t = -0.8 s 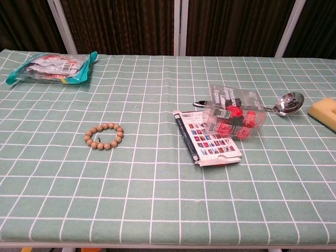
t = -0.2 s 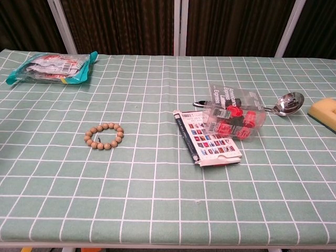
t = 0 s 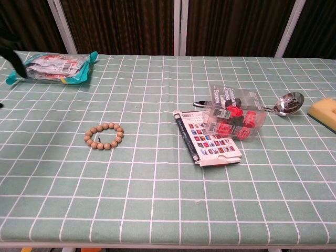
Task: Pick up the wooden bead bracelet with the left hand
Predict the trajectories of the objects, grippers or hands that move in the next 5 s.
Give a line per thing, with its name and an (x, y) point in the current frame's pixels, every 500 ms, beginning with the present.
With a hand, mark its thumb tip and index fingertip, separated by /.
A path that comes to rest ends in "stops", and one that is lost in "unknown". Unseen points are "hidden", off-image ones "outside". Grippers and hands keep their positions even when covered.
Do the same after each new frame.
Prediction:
wooden bead bracelet: (104, 136) (104, 136) (104, 136) (103, 136) (102, 137) (99, 126) (95, 106) (89, 98) (84, 101) (87, 98) (99, 104)
left robot hand: (2, 106)/(25, 77) (55, 129)/(75, 109) (88, 145)/(104, 132) (90, 148)/(100, 138) (94, 142)/(97, 136) (98, 119)/(96, 114) (92, 89)/(93, 93) (85, 75)/(88, 88) (86, 77)/(83, 89) (81, 78)/(86, 90) (90, 85)/(102, 96)

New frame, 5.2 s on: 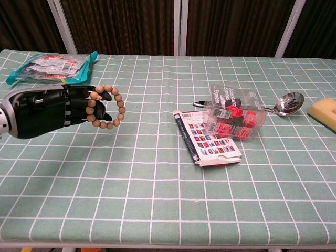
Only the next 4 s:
wooden bead bracelet: (106, 107) (102, 101) (100, 103) (100, 104) (102, 103) (100, 94) (100, 94) (107, 127) (108, 129)
left robot hand: (95, 89)/(110, 99) (84, 76)/(107, 96) (92, 91)/(103, 98) (90, 91)/(101, 99) (92, 88)/(103, 99) (95, 79)/(113, 87) (89, 76)/(105, 80) (82, 97)/(93, 75) outside

